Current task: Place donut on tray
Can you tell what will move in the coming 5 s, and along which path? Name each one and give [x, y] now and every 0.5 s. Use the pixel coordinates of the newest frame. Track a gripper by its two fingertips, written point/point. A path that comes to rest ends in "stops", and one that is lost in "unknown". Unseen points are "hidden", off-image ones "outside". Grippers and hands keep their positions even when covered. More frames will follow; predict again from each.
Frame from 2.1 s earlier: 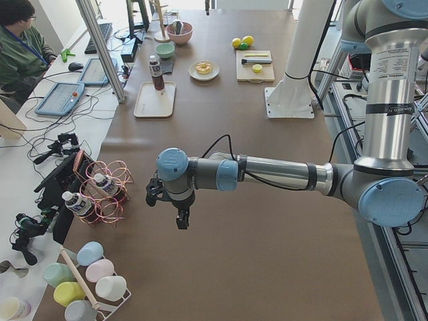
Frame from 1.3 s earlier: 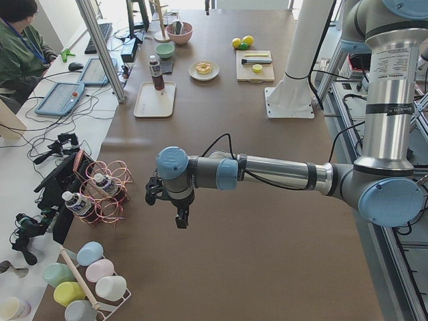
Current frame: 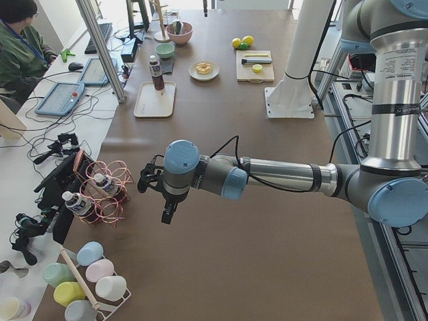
robot's left gripper: [168, 219]/[176, 195] [173, 224]/[180, 201] [173, 224]/[181, 200] [170, 217]/[179, 194] [165, 211]/[174, 188] [161, 206]/[170, 183] stops
robot's right gripper: [205, 18]/[204, 12] [207, 20]/[206, 14] [208, 21]/[206, 16] [202, 28]/[201, 23] [200, 52]/[200, 47] [204, 62]/[205, 57] [206, 62]/[207, 59] [207, 64]/[207, 62] [207, 65]/[207, 63] [208, 67]/[208, 65] [209, 68]/[209, 66]

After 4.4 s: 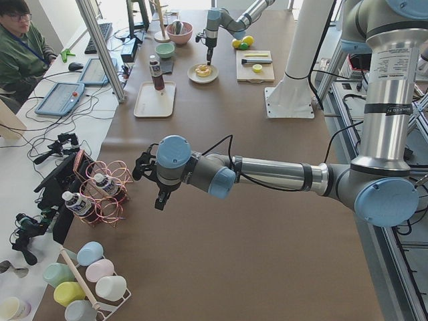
round cream plate: [203, 73] [203, 74] [203, 74] [202, 79] [200, 84] [198, 92] [196, 101] [193, 110] stops
glazed golden donut: [203, 70] [203, 72] [203, 73] [201, 78] [199, 83] [197, 91] [194, 100] [192, 108] stops
robot's left gripper: [162, 204]/[171, 182] [162, 204]/[171, 182] [162, 204]/[171, 182] [160, 197]/[168, 174] [165, 167]/[168, 146] [177, 145]/[178, 126] [184, 132]/[185, 114] [186, 128]/[187, 114] [188, 127]/[188, 120] [188, 126]/[188, 121] [189, 123]/[189, 123]
robot's right gripper: [208, 66]/[208, 65] [209, 67]/[209, 66] [207, 67]/[207, 67] [202, 67]/[202, 67] [202, 74]/[202, 74] [204, 83]/[204, 83] [202, 95]/[202, 95] [200, 99]/[200, 99] stops

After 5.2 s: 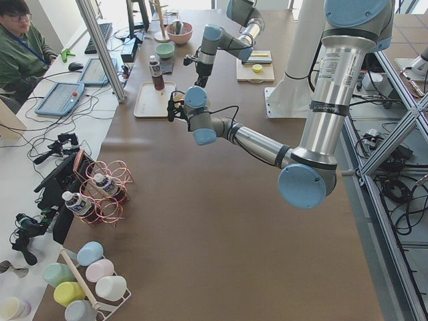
round cream plate: [193, 110] [186, 112] [180, 113] [164, 110] [148, 106] [146, 103] [151, 101] stops
glazed golden donut: [192, 109] [185, 110] [178, 112] [163, 109] [146, 105] [145, 103] [149, 100] stops
robot's left gripper: [189, 124]/[189, 123] [188, 127]/[188, 126] [180, 130]/[180, 129] [161, 124]/[160, 124] [148, 117]/[148, 117] [151, 113]/[151, 113] [156, 107]/[156, 106] [157, 117]/[155, 110] [168, 141]/[168, 126] [173, 182]/[176, 162] [177, 219]/[182, 195]
robot's right gripper: [196, 99]/[198, 97] [193, 93]/[198, 88] [184, 78]/[189, 74] [177, 60]/[179, 55] [181, 40]/[180, 36] [188, 28]/[186, 24] [194, 22]/[191, 17] [196, 21]/[193, 16] [198, 19]/[196, 14] [207, 15]/[204, 10] [207, 7]/[206, 0]

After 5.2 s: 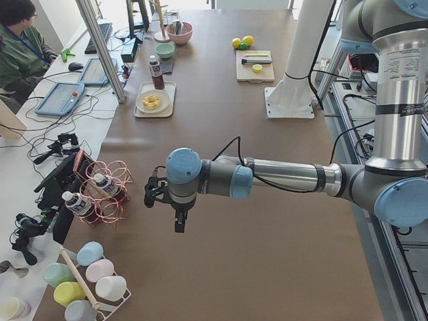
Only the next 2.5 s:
robot's left gripper: [181, 227]/[184, 202] [188, 240]/[190, 215] [184, 243]/[188, 217] [188, 250]/[192, 224] [191, 252]/[194, 226] [194, 254]/[197, 228]

